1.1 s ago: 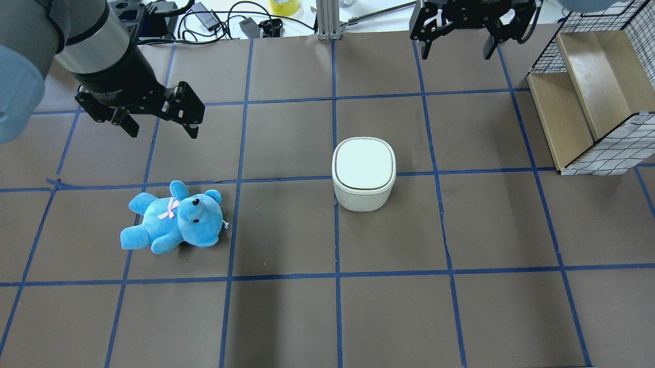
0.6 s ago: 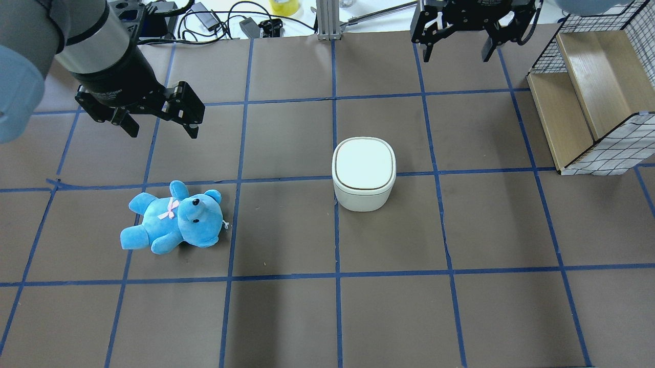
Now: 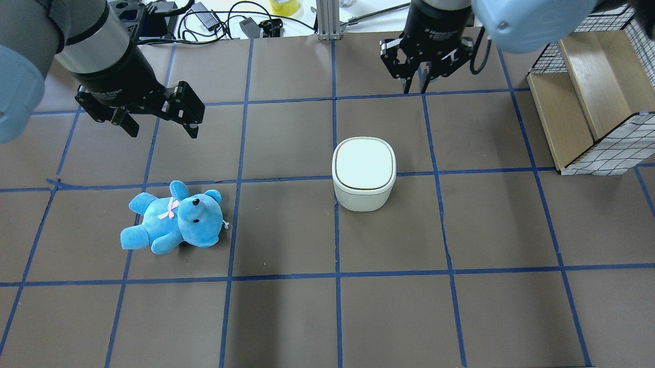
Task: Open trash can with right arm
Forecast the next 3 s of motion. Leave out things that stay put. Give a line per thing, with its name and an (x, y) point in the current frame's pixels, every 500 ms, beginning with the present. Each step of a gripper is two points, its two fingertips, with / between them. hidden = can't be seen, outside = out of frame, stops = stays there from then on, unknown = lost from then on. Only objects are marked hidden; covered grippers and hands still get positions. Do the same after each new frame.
white trash can lid: (363, 163) (363, 163) (361, 161) (354, 155) (349, 150) stops
robot's right gripper: (404, 91)/(425, 90) (383, 136)/(384, 136) (384, 168)/(384, 168) (383, 160)/(383, 160) (384, 119)/(396, 120) (403, 82)/(453, 85) (436, 79)/(494, 78)

